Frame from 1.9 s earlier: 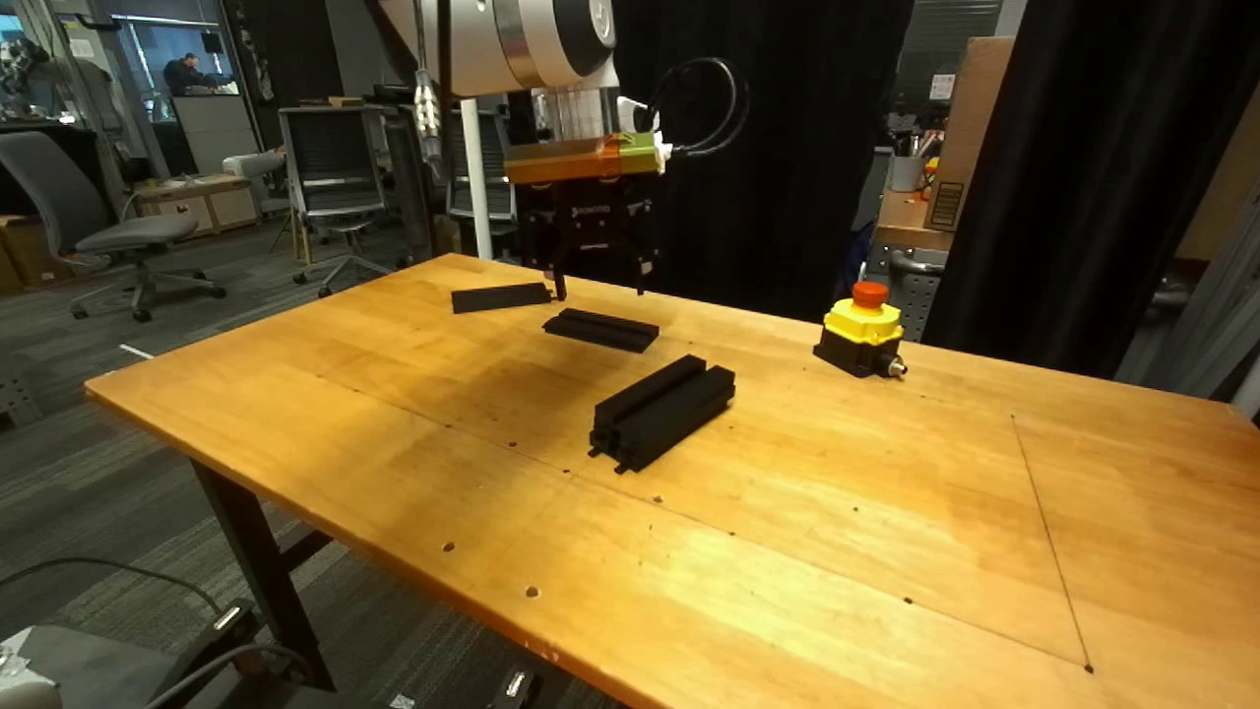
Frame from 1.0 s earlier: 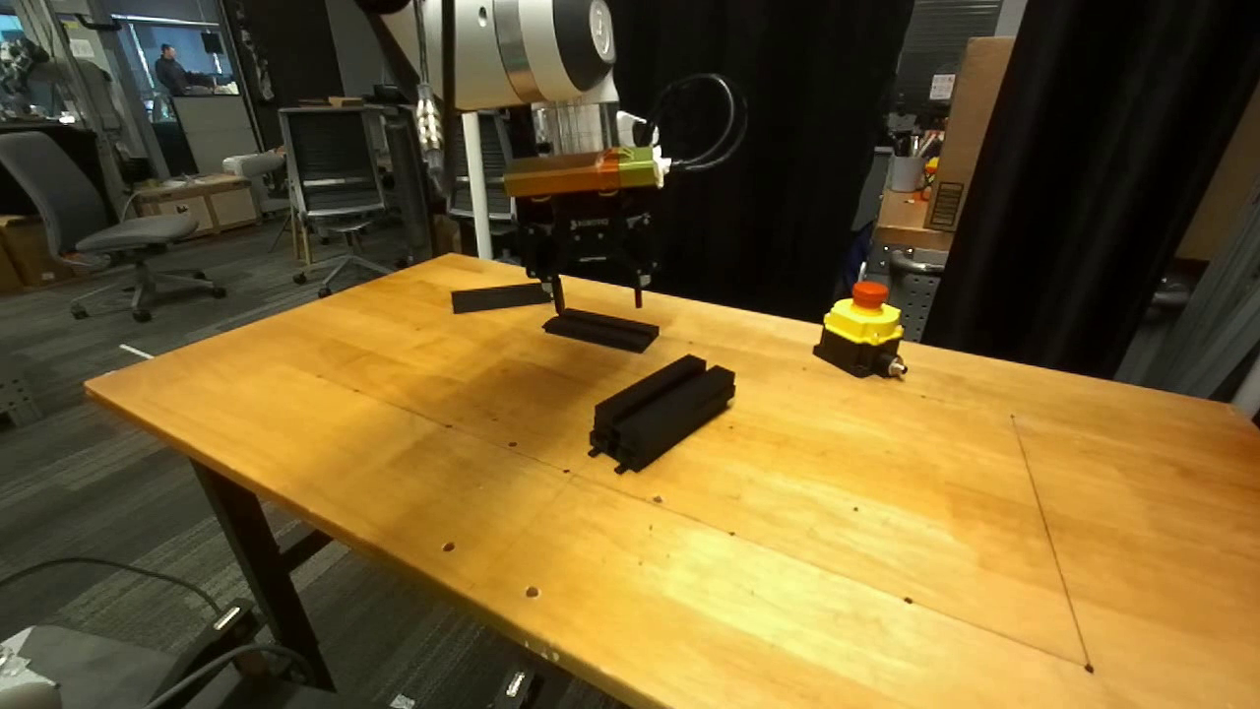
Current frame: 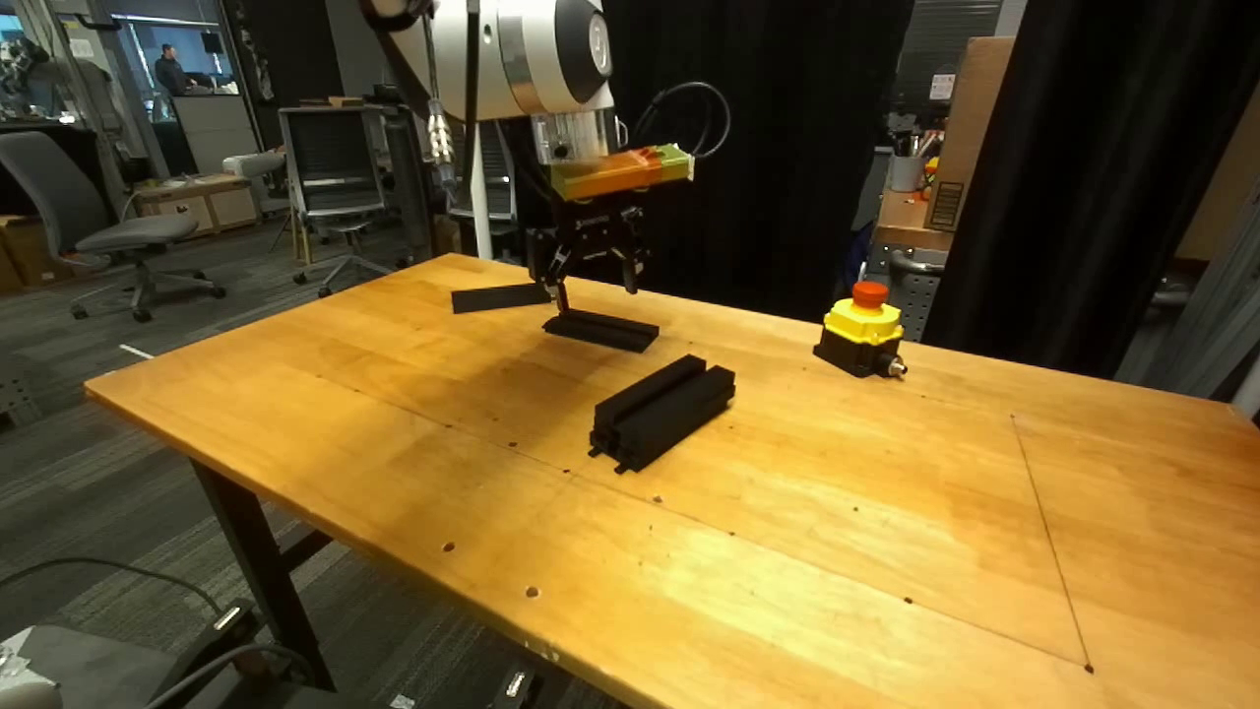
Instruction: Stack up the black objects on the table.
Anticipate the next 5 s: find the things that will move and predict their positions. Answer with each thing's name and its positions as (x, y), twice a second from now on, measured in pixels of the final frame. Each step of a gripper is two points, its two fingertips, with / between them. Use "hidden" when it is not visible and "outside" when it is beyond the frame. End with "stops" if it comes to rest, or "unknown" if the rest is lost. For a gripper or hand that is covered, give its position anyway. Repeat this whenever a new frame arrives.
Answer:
black grooved track piece: (601, 329) (601, 329) (601, 329) (601, 329) (601, 329) (601, 329) (610, 316) (628, 302) (641, 304) (647, 317) (653, 334)
gripper: (630, 293)/(568, 312) (621, 285)/(568, 307) (620, 300)/(574, 323) (620, 308)/(578, 330) (620, 317)/(580, 339) (616, 322)/(587, 337) (623, 323)/(587, 331) (653, 297)/(607, 298) (670, 310)/(619, 305) (681, 320)/(633, 309) (685, 340)/(638, 327)

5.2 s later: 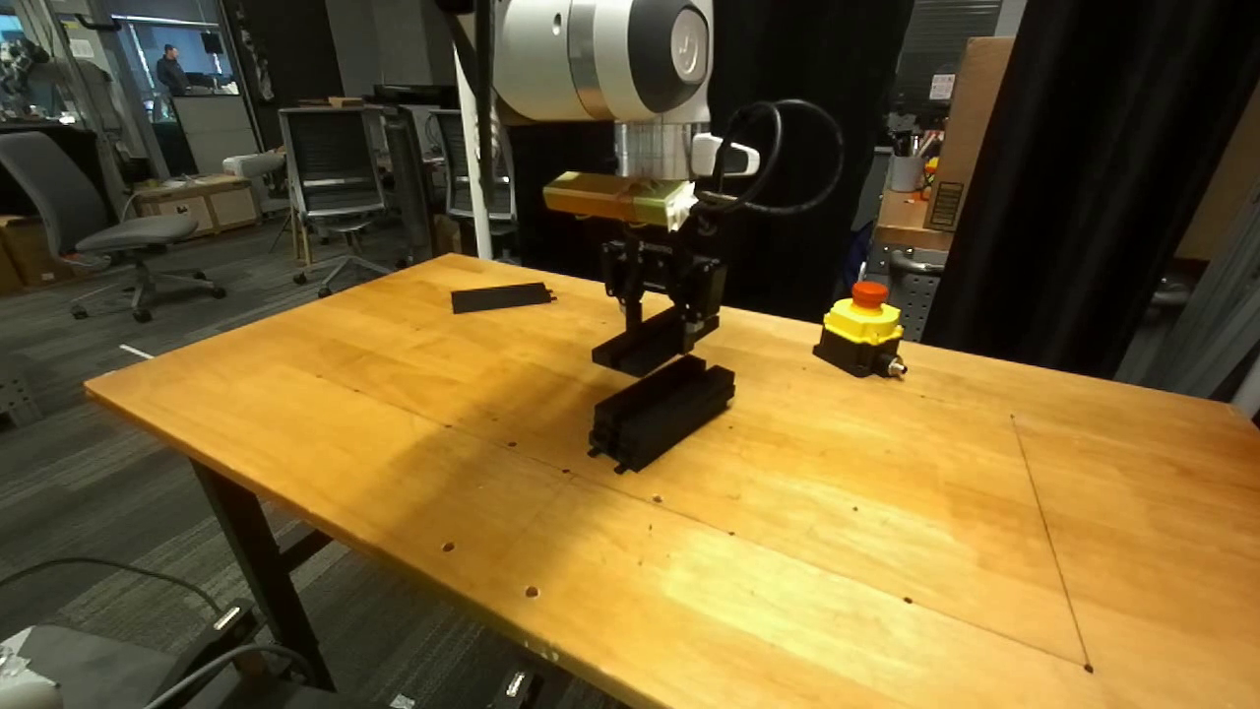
black grooved track piece: (656, 341) (656, 362) (656, 376) stops
gripper: (685, 350)/(638, 337) (684, 376)/(637, 360) (685, 388)/(638, 371) (685, 391)/(638, 373) (689, 392)/(639, 373) (697, 389)/(634, 365) (672, 322)/(609, 309) (613, 274)/(557, 263) (545, 285)/(512, 266) (509, 288)/(493, 263) (501, 284)/(488, 259)

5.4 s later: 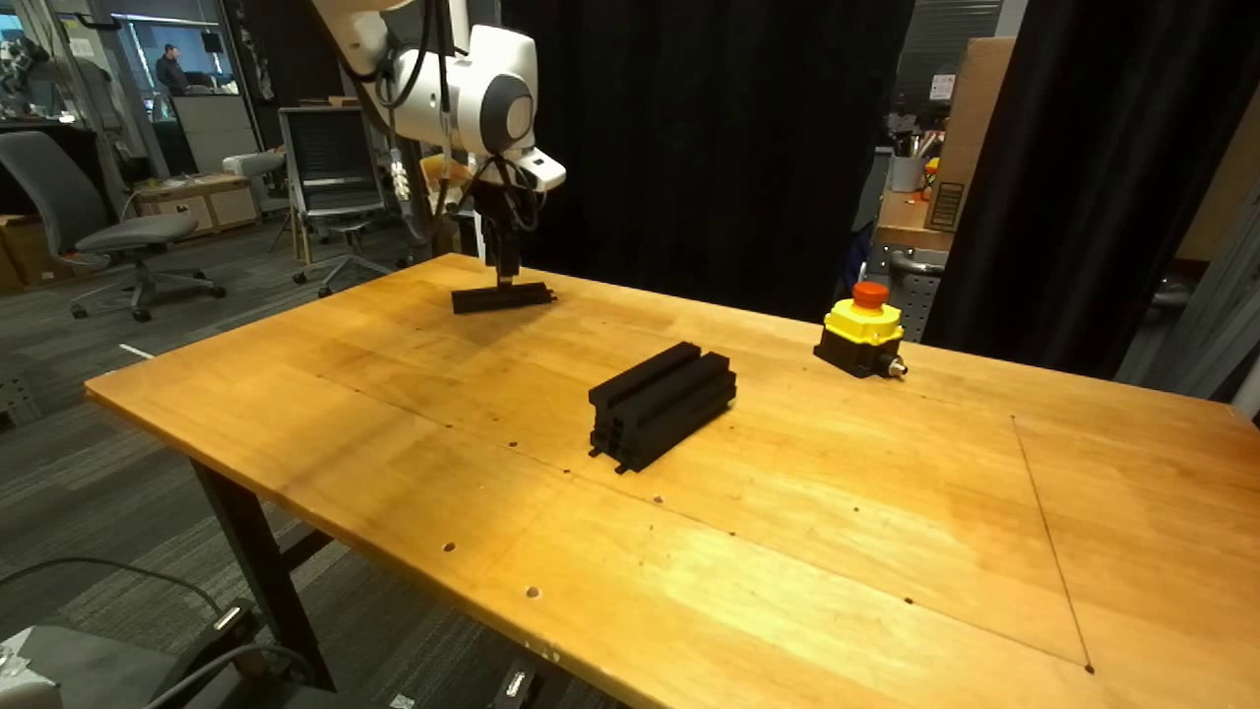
black grooved track piece: (502, 297) (502, 298) (504, 301) (534, 305) (563, 309) (594, 299) (608, 301) (628, 314) (647, 327) (652, 344) (652, 357)
gripper: (505, 292)/(493, 266) (510, 309)/(498, 285) (514, 311)/(503, 295) (534, 312)/(519, 300) (581, 314)/(557, 304) (623, 305)/(588, 294) (643, 307)/(601, 295) (656, 315)/(610, 301) (682, 338)/(633, 322) (686, 355)/(636, 337) (685, 369)/(635, 350)

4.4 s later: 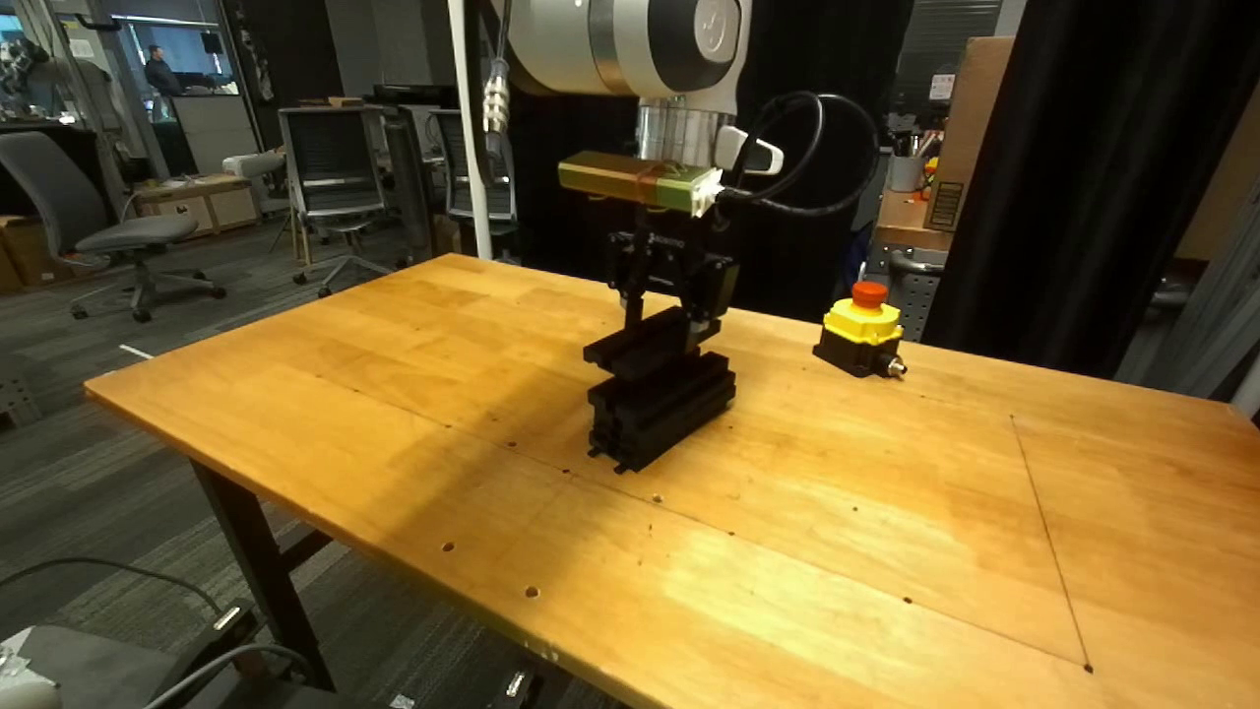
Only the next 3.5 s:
black grooved track piece: (652, 341) (652, 355) (654, 364) stops
gripper: (687, 352)/(637, 335) (685, 367)/(635, 348) (686, 375)/(636, 356) (688, 378)/(638, 358) (694, 375)/(629, 347) (682, 327)/(598, 313) (584, 293)/(490, 282) (490, 220)/(391, 207)

